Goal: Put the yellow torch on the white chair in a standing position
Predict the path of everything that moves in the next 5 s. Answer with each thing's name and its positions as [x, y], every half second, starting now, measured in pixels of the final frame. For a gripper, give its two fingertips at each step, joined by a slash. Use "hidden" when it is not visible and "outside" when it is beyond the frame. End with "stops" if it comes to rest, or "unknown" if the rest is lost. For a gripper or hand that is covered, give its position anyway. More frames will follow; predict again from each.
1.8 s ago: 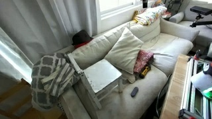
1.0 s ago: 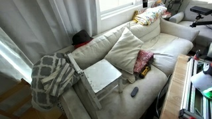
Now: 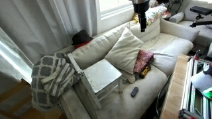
gripper: [140, 21]/[143, 31] [140, 23]/[143, 32] [136, 42]/[141, 47] [141, 58]/[147, 62] [141, 59]/[146, 62] [145, 65]/[151, 67] [145, 69]/[150, 70] [143, 72]/[149, 73] [142, 74]/[149, 76] [140, 73]/[146, 76] [140, 73]/[146, 76]

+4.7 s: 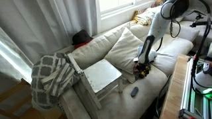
gripper: [140, 73]/[146, 76] [140, 73]/[145, 76] [140, 74]/[143, 75] [141, 72]/[144, 74] [141, 69]/[145, 70] [141, 67]/[146, 69] [141, 71]/[148, 74] [138, 73]/[145, 76] [138, 74]/[145, 76] [138, 75]/[144, 77] [139, 77]/[142, 78]

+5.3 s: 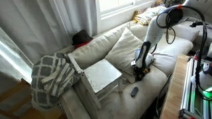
yellow and black torch: [143, 75] [144, 73] [145, 71] [143, 68] [141, 66] [135, 65] [126, 57] [124, 55] [119, 52] [111, 53] [106, 55]
gripper: [139, 77]/[142, 78] [139, 75]/[143, 77] [140, 72]/[144, 73] [139, 69]/[143, 70] [136, 66]/[141, 67] [131, 64]/[135, 66] [122, 54]/[126, 57] [121, 52]/[125, 55] [115, 47]/[119, 50] [108, 47]/[112, 50] [102, 49]/[106, 52]

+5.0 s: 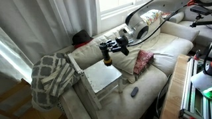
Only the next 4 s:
yellow and black torch: [106, 55] [106, 64] [107, 65] [108, 66] stops
gripper: [102, 49]/[106, 52] [102, 58]/[105, 62] [103, 61]/[106, 65] [104, 58]/[107, 62] [104, 59]/[110, 65] [107, 57]/[113, 64] [112, 49]/[117, 55] [117, 41]/[121, 48] [123, 42]/[127, 48]

